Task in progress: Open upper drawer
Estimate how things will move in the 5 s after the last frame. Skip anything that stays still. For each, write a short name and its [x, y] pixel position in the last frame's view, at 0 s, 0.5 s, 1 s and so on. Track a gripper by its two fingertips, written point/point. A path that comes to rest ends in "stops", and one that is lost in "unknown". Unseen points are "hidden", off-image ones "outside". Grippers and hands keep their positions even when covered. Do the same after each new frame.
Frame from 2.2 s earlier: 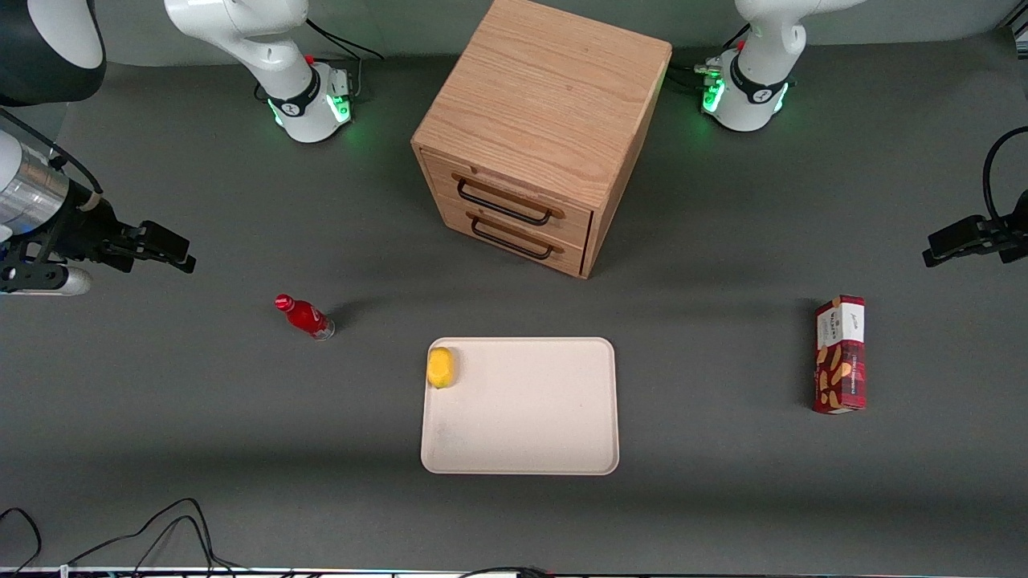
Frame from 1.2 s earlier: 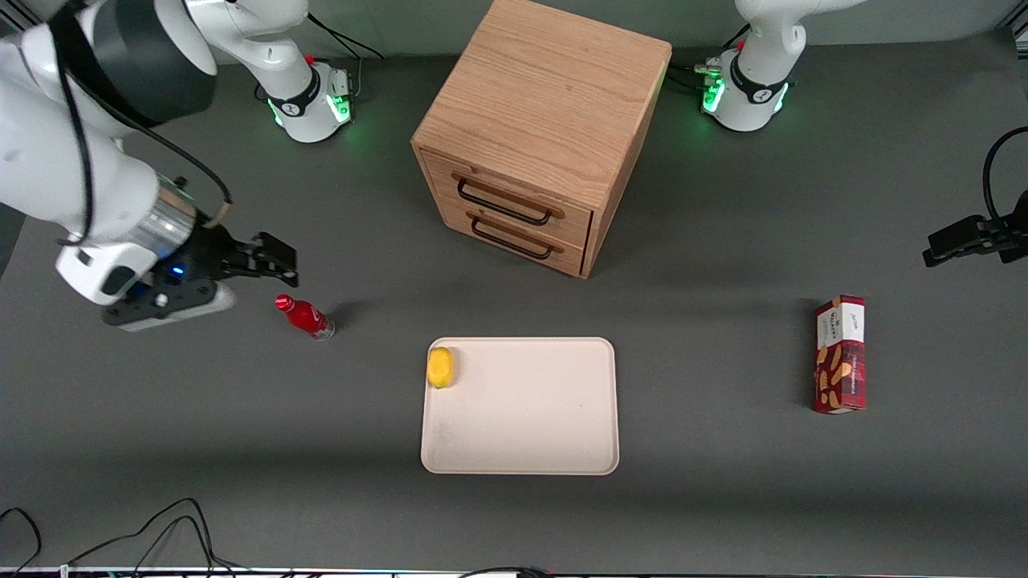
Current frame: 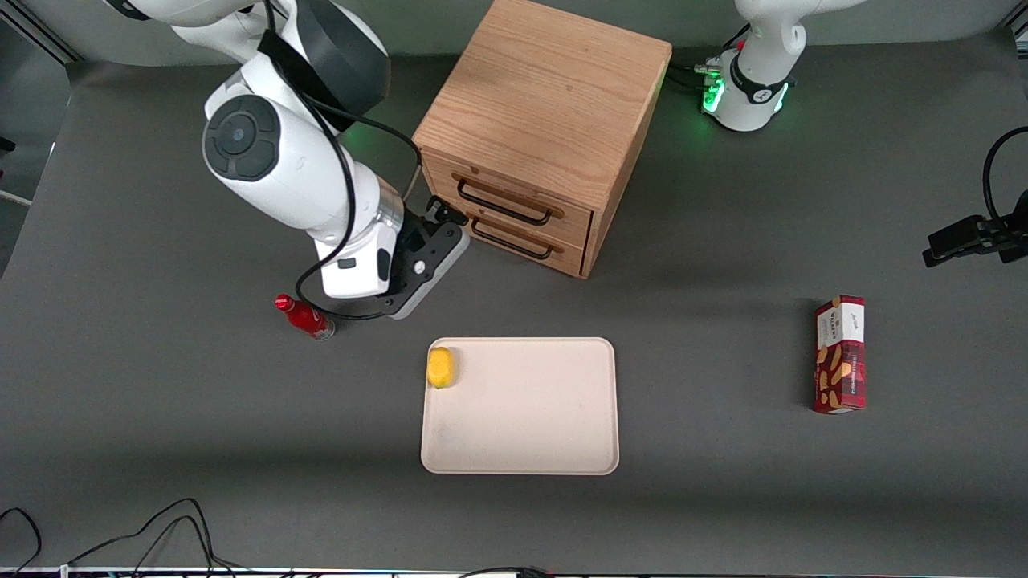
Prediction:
gripper: [422, 292]/[462, 246] [435, 279]/[468, 229] [446, 251]/[473, 202] [472, 241]/[495, 193] [479, 238]/[500, 190] [478, 236]/[498, 188] [479, 240]/[499, 192] [480, 245]/[500, 198] [482, 247]/[501, 202] stops

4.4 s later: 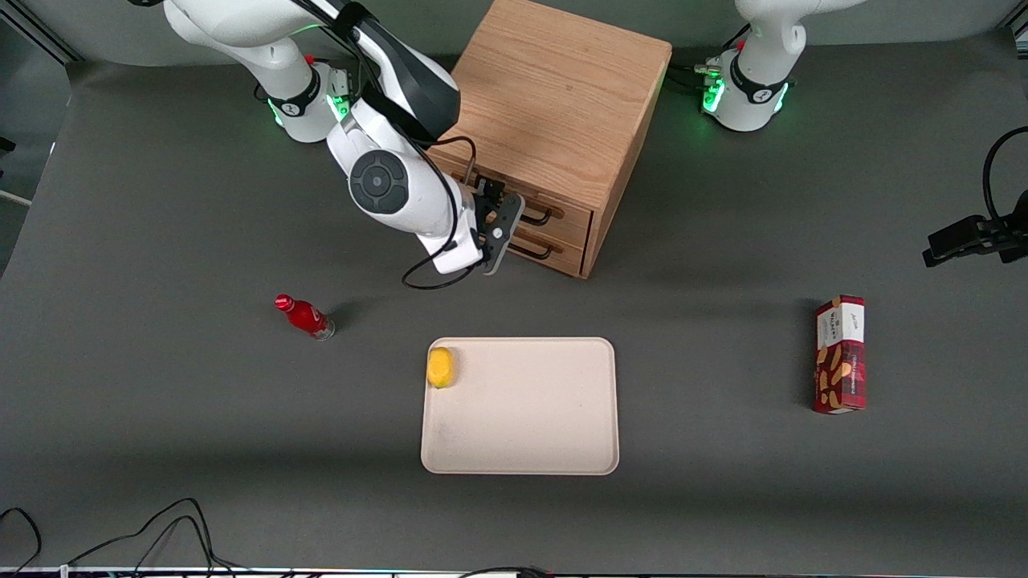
wooden upper drawer with black handle: [537, 138] [535, 141] [533, 148] [528, 158] [522, 171] [515, 185] [509, 197] [502, 212] [495, 224] [490, 235] [485, 246]
gripper: [481, 251]/[501, 206] [480, 253]/[500, 208] [479, 266]/[500, 222] [479, 276]/[501, 231] [467, 294]/[490, 249] [458, 305]/[481, 260] [455, 323]/[479, 278] [446, 341]/[472, 297] [437, 354]/[464, 310] [430, 364]/[457, 319] [418, 375]/[447, 331]

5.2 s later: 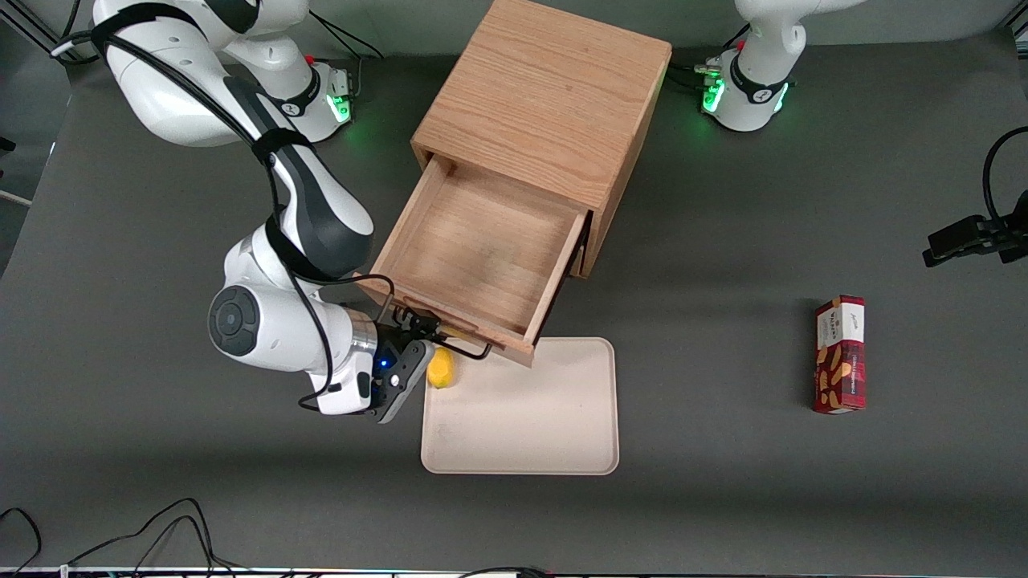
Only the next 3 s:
gripper: [413, 383]/[442, 339] [403, 394]/[434, 351] [398, 397]/[429, 353] [384, 397]/[417, 351] [324, 365]/[364, 317] [211, 279]/[265, 244] [169, 214]/[226, 200]

